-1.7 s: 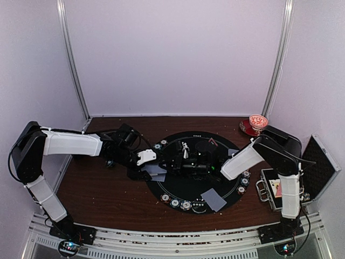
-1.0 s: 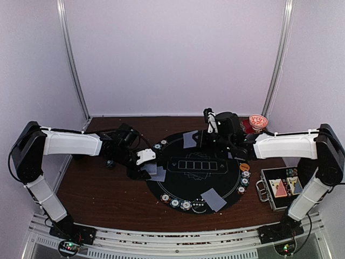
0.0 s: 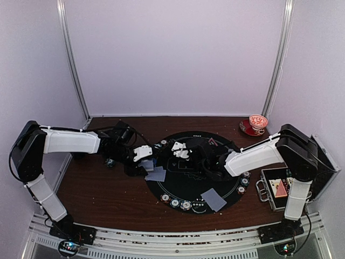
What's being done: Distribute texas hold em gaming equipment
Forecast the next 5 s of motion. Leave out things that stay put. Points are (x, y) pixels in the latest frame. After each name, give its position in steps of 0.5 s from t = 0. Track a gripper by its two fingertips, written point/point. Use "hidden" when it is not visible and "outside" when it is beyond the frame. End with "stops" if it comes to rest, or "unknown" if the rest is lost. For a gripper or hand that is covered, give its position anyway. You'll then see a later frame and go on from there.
deck of blue-backed cards: (145, 166) (142, 161) (139, 157) (138, 155) (138, 155) (138, 155) (140, 157) (142, 161) (143, 163) (143, 164) (143, 166)
queen playing card: (145, 165) (142, 161) (139, 156) (138, 154) (138, 154) (138, 154) (140, 157) (143, 160) (143, 162) (144, 163) (144, 165)
left gripper: (149, 160)/(148, 173) (146, 156)/(145, 169) (144, 151)/(142, 165) (142, 149)/(141, 163) (142, 149)/(141, 163) (142, 149)/(141, 163) (144, 152)/(142, 165) (146, 155)/(145, 169) (147, 157)/(146, 170) (147, 159)/(146, 172) (148, 160)/(146, 173)
right gripper: (177, 159)/(178, 159) (173, 160)/(175, 161) (170, 161)/(172, 162) (168, 161)/(172, 162) (168, 159)/(175, 162) (167, 157)/(178, 161) (167, 155)/(173, 161) (167, 152)/(165, 161) (159, 154)/(158, 162) (150, 156)/(150, 162) (144, 158)/(144, 163)

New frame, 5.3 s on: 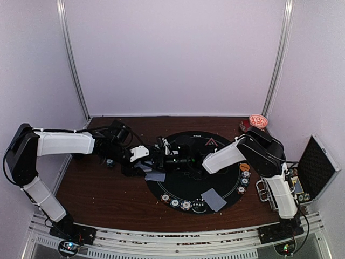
queen playing card: (144, 166) (147, 165) (148, 165) (165, 155) (182, 145) (200, 135) hidden hidden hidden hidden hidden
right gripper: (142, 161)/(142, 163) (147, 160)/(148, 162) (150, 159)/(150, 161) (165, 151)/(166, 153) (181, 143)/(182, 144) (197, 134)/(197, 136) (190, 148)/(191, 149) (184, 161)/(186, 162) (183, 163)/(185, 164) (182, 162)/(188, 164) (178, 160)/(188, 164)

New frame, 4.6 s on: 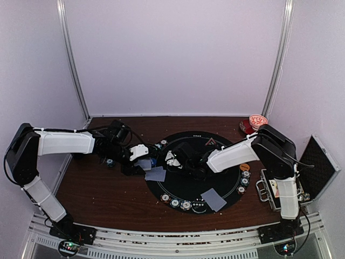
court playing card: (143, 165) (143, 165) (143, 165) (143, 165) (143, 165) (143, 165) (146, 164) (148, 164) (148, 165) (169, 153) (197, 137)
right gripper: (181, 162)/(189, 165) (177, 160)/(187, 164) (173, 158)/(186, 163) (167, 153)/(175, 162) (157, 156)/(162, 163) (147, 159)/(149, 163) (147, 160)/(147, 162) (152, 159)/(152, 161) (151, 160)/(151, 162) (170, 149)/(171, 152) (198, 134)/(198, 136)

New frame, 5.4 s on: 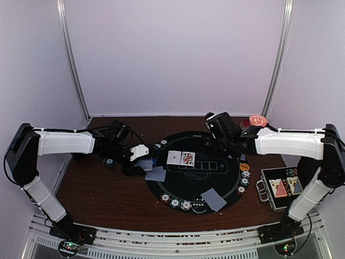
right gripper: (207, 143)/(208, 145) (203, 151)/(205, 152) (200, 158)/(201, 159) (198, 163)/(199, 164) (197, 164)/(200, 165) (195, 164)/(203, 167) (191, 164)/(203, 168) (182, 159)/(193, 167) (165, 152)/(171, 163) (149, 155)/(152, 164) (143, 157)/(144, 162)

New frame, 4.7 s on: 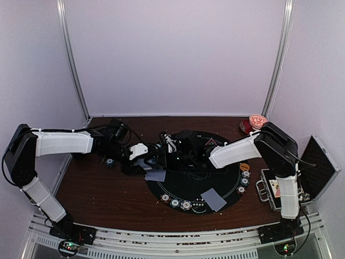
blue-backed playing card: (143, 164) (143, 164) (147, 163) (148, 163) (148, 164) (159, 162) (183, 156) (207, 151) (181, 157) (156, 163) (152, 164)
right gripper: (146, 155)/(147, 163) (140, 159)/(141, 161) (148, 157)/(148, 159) (149, 156)/(149, 158) (150, 157)/(151, 159) (163, 155)/(164, 157) (188, 152)/(188, 155) (212, 150)/(212, 152) (186, 153)/(187, 155) (162, 156)/(163, 158) (157, 159)/(158, 161)

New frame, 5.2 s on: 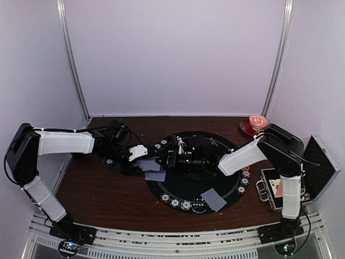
right gripper: (155, 160)/(156, 162) (155, 157)/(155, 162) (155, 153)/(155, 162) (156, 152)/(157, 163) (158, 153)/(158, 163) (155, 153)/(155, 163) (150, 156)/(152, 165) (169, 146)/(172, 156) (190, 135)/(194, 145) (195, 139)/(201, 145) (200, 143)/(209, 145)

